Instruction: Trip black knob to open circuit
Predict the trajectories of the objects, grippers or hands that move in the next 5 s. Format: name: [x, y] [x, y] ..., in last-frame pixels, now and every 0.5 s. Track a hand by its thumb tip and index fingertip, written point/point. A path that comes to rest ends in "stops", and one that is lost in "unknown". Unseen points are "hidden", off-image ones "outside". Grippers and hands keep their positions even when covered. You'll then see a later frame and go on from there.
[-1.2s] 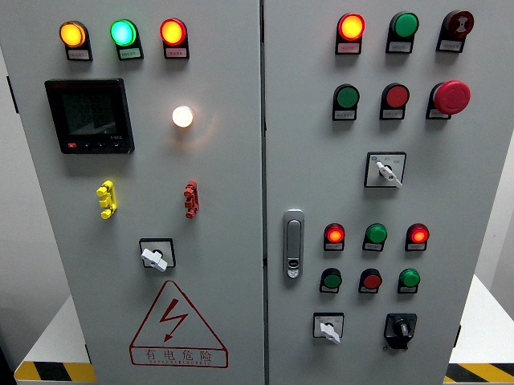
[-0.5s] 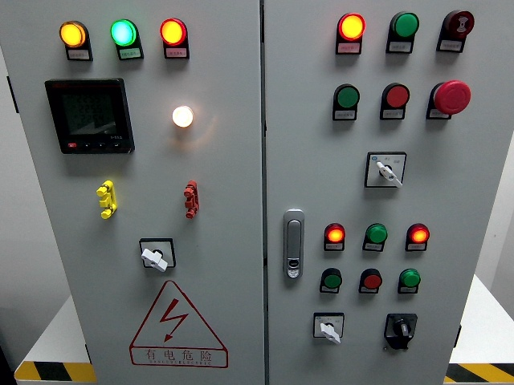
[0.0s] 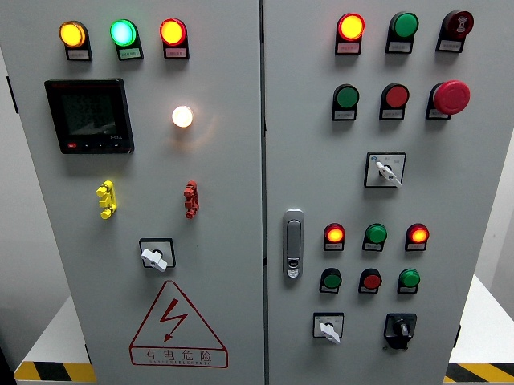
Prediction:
right robot hand: outside outside outside outside outside outside outside [426, 383]/[428, 357] [420, 383]/[422, 348] [417, 380]/[422, 344] [411, 379]/[418, 343]

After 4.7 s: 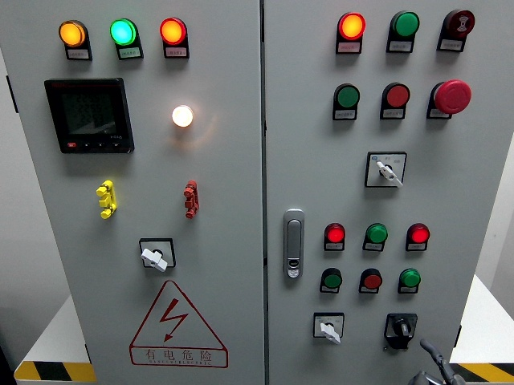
right robot hand: [416, 379]/[423, 342] [408, 379]/[414, 343] [402, 379]/[406, 345] [398, 377]/[408, 341] [395, 377]/[406, 342] [392, 376]/[404, 342] [389, 377]/[399, 343] [388, 377]/[398, 344] [392, 378]/[401, 345] [400, 380]/[405, 347] [409, 383]/[412, 359]

